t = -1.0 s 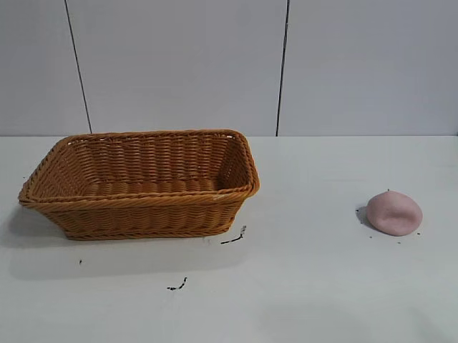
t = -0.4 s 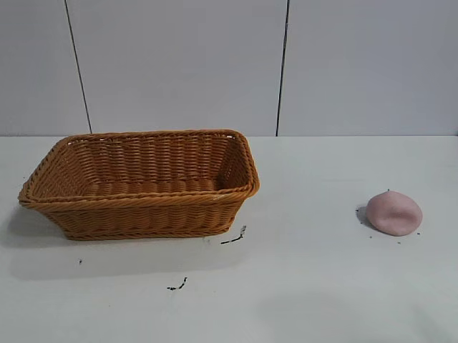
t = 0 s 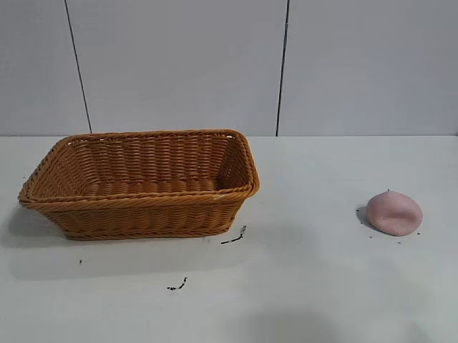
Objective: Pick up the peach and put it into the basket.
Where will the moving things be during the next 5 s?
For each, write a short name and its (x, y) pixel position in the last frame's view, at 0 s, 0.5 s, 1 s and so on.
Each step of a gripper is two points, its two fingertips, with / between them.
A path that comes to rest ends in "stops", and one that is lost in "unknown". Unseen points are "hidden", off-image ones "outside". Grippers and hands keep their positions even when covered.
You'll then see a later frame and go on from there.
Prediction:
pink peach: (394, 213) (394, 213) (394, 213) (394, 213) (394, 213) (394, 213) (402, 176) (409, 99) (309, 60) (211, 109) (187, 165)
black robot gripper: outside outside (393, 151)/(457, 150) (379, 165)/(450, 165) (367, 201)/(434, 202) (362, 221)/(427, 222) (383, 184)/(417, 179) (397, 106)/(419, 98) (299, 67)/(317, 61) (204, 117)/(220, 109) (167, 177)/(202, 168)

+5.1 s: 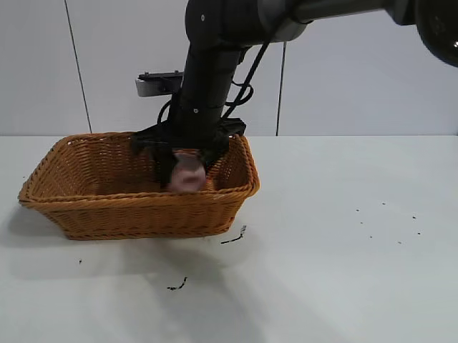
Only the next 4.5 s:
pink peach: (186, 174) (168, 186) stops
black robot gripper: (164, 186)/(202, 177) (147, 133)/(209, 121) (217, 81)/(277, 76) (343, 66)/(402, 67) (378, 55)/(442, 59) outside outside outside outside outside

